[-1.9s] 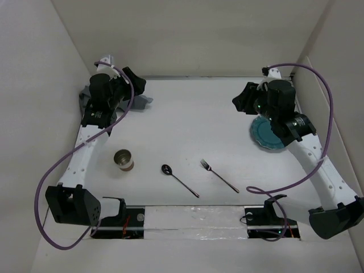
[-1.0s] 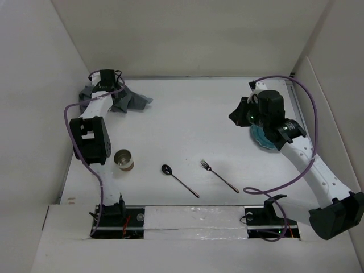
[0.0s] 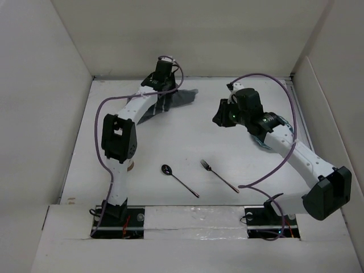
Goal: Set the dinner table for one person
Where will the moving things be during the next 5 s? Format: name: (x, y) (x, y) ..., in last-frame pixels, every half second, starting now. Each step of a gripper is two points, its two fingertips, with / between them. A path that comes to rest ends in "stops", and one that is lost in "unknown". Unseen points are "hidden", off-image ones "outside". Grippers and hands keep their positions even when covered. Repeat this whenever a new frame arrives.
grey striped cloth placemat: (163, 102) (163, 109) (163, 109) (164, 106) (171, 107) (171, 107) (171, 107) (170, 106) (165, 98) (119, 84) (150, 87)
robot's left gripper: (172, 89)/(173, 89) (142, 86)/(143, 85) (147, 88)/(148, 87) (124, 81)/(125, 81) (131, 97)/(132, 96) (131, 102)/(132, 101) (131, 102)/(132, 101) (130, 101)/(131, 101) (130, 76)/(131, 75) (122, 39)/(123, 38) (154, 46)/(155, 45)
robot's right gripper: (213, 119)/(216, 119) (207, 116)/(220, 118) (196, 115)/(206, 120) (212, 99)/(212, 99) (228, 93)/(228, 93) (193, 118)/(201, 121) (194, 118)/(200, 119) (199, 117)/(199, 117) (215, 72)/(215, 72) (242, 43)/(242, 43) (206, 98)/(206, 98)

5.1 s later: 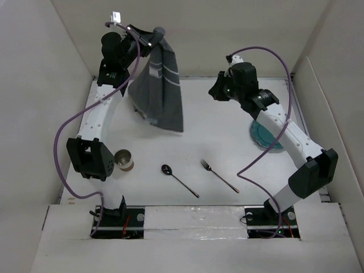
grey striped cloth placemat: (158, 88) (177, 101) (186, 110) (186, 111) stops
robot's left gripper: (160, 34)/(160, 33) (149, 88)/(150, 88) (151, 120)/(152, 120) (151, 122)/(151, 121) (134, 125)/(145, 116) (153, 129)/(163, 128) (149, 137)/(162, 138) (154, 139)/(162, 141) (148, 136)/(156, 139) (152, 137)/(158, 138) (147, 133)/(149, 134)
robot's right gripper: (210, 91)/(210, 91) (218, 99)/(226, 100) (224, 131)/(233, 133) (229, 126)/(232, 127) (233, 127)/(233, 127) (232, 123)/(232, 123) (230, 123)/(230, 123) (229, 122)/(229, 122) (228, 121)/(228, 121) (228, 121)/(228, 121) (229, 117)/(229, 117)

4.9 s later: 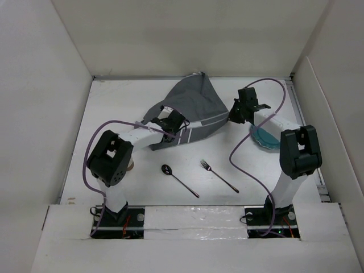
grey striped cloth placemat: (185, 114) (188, 107) (183, 102) (181, 96) (183, 86) (186, 110) (188, 112) (188, 112) (190, 118) (192, 122) (193, 123)
robot's left gripper: (150, 135)/(151, 136) (134, 81)/(135, 80) (122, 55)/(123, 54) (130, 38)/(131, 37) (124, 91)/(125, 90) (135, 132)/(136, 131) (132, 129)/(140, 125) (136, 138)/(138, 137) (136, 144)/(137, 144) (136, 146)/(137, 146) (142, 115)/(147, 113)
robot's right gripper: (229, 119)/(229, 119) (241, 98)/(241, 98) (263, 54)/(263, 54) (242, 47)/(242, 47) (239, 85)/(239, 85) (236, 130)/(236, 130) (241, 137)/(241, 137) (242, 137)/(242, 137) (245, 144)/(245, 144) (247, 150)/(247, 150) (263, 124)/(272, 132)

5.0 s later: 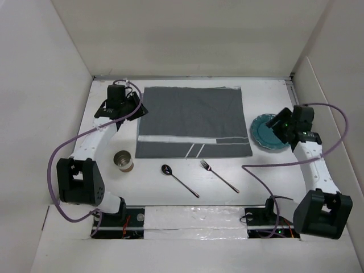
teal plate: (272, 132) (272, 132) (271, 126) (264, 114) (200, 107) (192, 116) (191, 121) stops
metal cup: (123, 162) (123, 162) (123, 162) (123, 162) (123, 162) (123, 162) (123, 162) (123, 162) (123, 162) (128, 158) (183, 95)
robot's left gripper: (143, 113)/(147, 111) (167, 126)/(169, 126) (166, 125)/(168, 124) (165, 108)/(173, 107) (149, 102)/(158, 100) (137, 105)/(147, 103) (138, 102)/(145, 101) (138, 72)/(148, 71) (147, 69)/(158, 69) (152, 72)/(162, 72) (150, 84)/(160, 83)
robot's right gripper: (266, 124)/(275, 133) (272, 141)/(274, 154) (274, 142)/(274, 142) (278, 114)/(278, 114) (208, 115)/(208, 115) (204, 122)/(204, 122) (209, 119)/(213, 122) (166, 120)/(171, 120) (128, 149)/(137, 145) (131, 158)/(131, 158) (198, 91)/(198, 91)

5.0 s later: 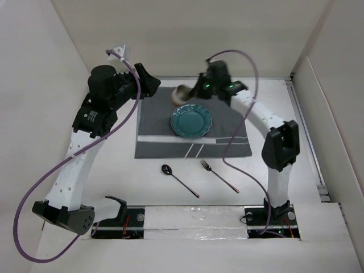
metal cup: (181, 95) (212, 96) (230, 98) stops
dark metal fork: (220, 176) (220, 176) (220, 176) (220, 176) (220, 176) (220, 176) (215, 177) (178, 134) (167, 126) (163, 126) (164, 128)
robot's left gripper: (149, 81)/(160, 80) (153, 96)/(163, 95) (153, 101)/(163, 99) (157, 100)/(159, 100) (156, 101)/(159, 100) (156, 101)/(158, 100) (155, 102)/(157, 102) (150, 92)/(155, 91) (146, 108)/(152, 106) (147, 111)/(153, 109) (147, 110)/(153, 108)
robot's right gripper: (189, 96)/(189, 96) (235, 92)/(235, 92) (237, 96)/(241, 97) (242, 104)/(242, 104) (218, 170)/(227, 169) (217, 177)/(222, 175) (214, 175)/(214, 175) (177, 127)/(177, 127) (165, 123)/(165, 123) (163, 123)/(163, 123) (160, 125)/(165, 126)

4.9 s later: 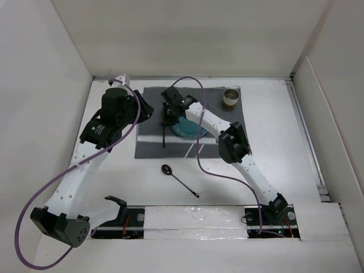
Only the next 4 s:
dark metal spoon: (180, 180) (180, 180) (180, 180) (181, 178) (190, 160) (208, 137) (220, 122) (220, 125) (220, 125)
robot's left gripper: (147, 111)/(153, 109) (147, 105)/(149, 105) (145, 101)/(150, 100) (144, 101)/(149, 100) (142, 102)/(149, 100) (146, 105)/(153, 103) (146, 107)/(154, 105) (145, 108)/(157, 105) (134, 91)/(148, 87)
robot's right gripper: (162, 126)/(164, 126) (170, 124)/(170, 124) (180, 184)/(188, 177) (176, 178)/(177, 177) (193, 140)/(193, 140) (221, 112)/(221, 112) (221, 120)/(221, 120) (215, 120)/(225, 120) (254, 82)/(271, 88)

